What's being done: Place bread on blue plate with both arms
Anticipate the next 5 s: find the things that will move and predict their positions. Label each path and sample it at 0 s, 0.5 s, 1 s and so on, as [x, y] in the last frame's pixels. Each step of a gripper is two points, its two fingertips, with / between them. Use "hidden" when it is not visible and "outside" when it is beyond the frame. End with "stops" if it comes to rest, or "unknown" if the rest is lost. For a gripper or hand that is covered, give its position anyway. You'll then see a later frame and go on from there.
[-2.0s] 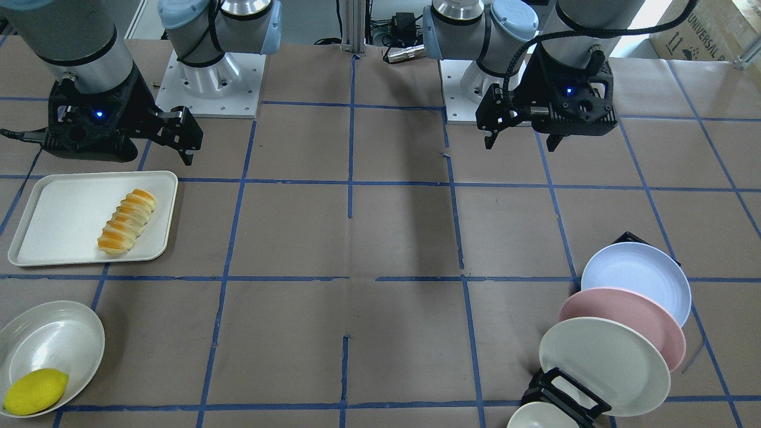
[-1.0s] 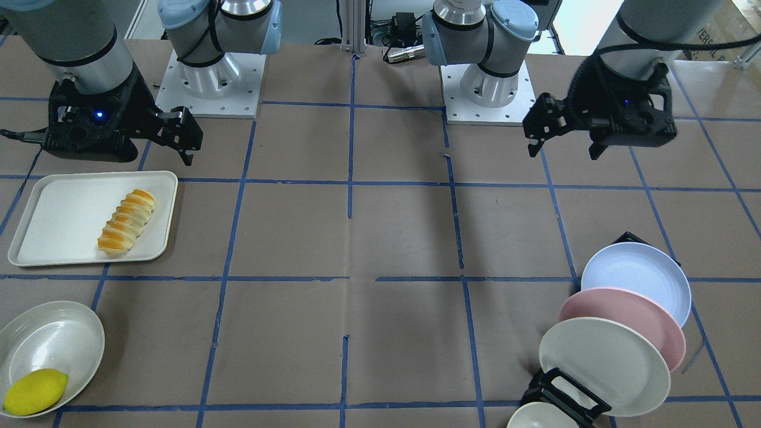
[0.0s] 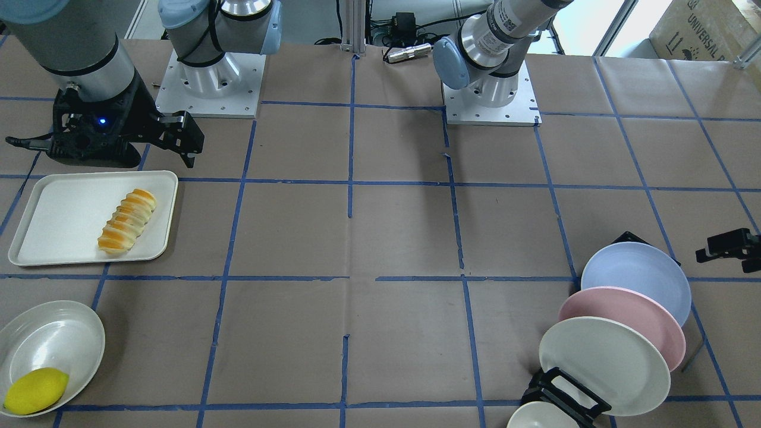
striped bread loaf: [127, 221] [127, 221] [127, 221] [128, 221] [129, 221] [131, 221] [132, 221] [132, 208] [132, 193] [136, 180] [202, 206]
blue plate: [636, 287] [636, 287] [636, 287] [634, 270] [630, 247] [627, 225] [594, 198] [519, 211] [438, 232] [361, 252] [355, 266]
robot's left gripper: [740, 265]/[697, 256] [715, 304]/[680, 295] [685, 303]/[657, 295] [671, 297]/[665, 295] [689, 285]/[687, 285] [672, 235]/[669, 234] [596, 190]/[593, 189] [509, 207]/[506, 206] [442, 239]/[439, 238] [399, 265]/[396, 264] [396, 289]/[389, 287]
robot's right gripper: [190, 164]/[130, 162] [152, 188]/[100, 186] [130, 206]/[88, 200] [134, 225]/[95, 218] [143, 233]/[105, 227] [148, 231]/[114, 225] [138, 231]/[122, 228] [109, 213]/[100, 212] [99, 184]/[88, 183] [159, 189]/[150, 190] [232, 211]/[224, 213]

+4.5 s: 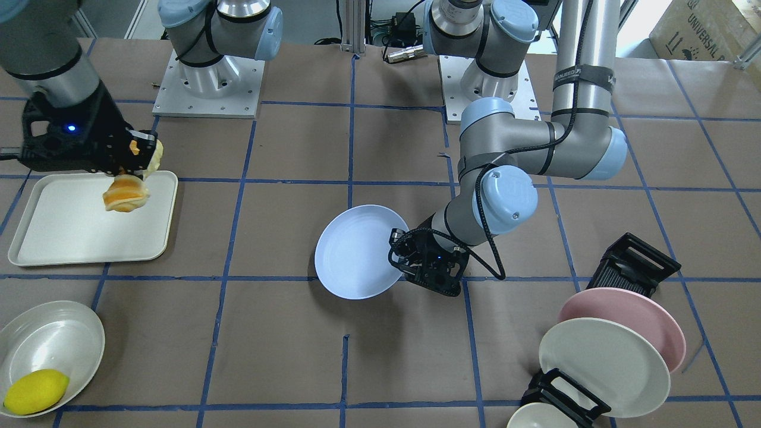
striped bread loaf: [132, 178] [197, 204] [263, 230] [311, 257] [340, 284] [350, 293] [352, 293] [352, 287] stops
blue plate: [361, 251] [356, 265] [350, 278] [347, 285] stops
robot's left gripper: [400, 264]/[397, 263] [393, 287]/[389, 286] [455, 292]/[419, 285] [536, 236]/[488, 234] [556, 170]/[502, 169] [558, 149]/[501, 146] [571, 145]/[513, 144] stops
robot's right gripper: [154, 188]/[144, 189] [228, 210]/[221, 212] [270, 222]/[263, 224] [319, 258]/[313, 260] [341, 279]/[335, 281] [349, 284]/[343, 287] [355, 286]/[342, 292] [366, 278]/[328, 296] [353, 266]/[308, 285] [279, 277]/[221, 291] [210, 230]/[146, 237]

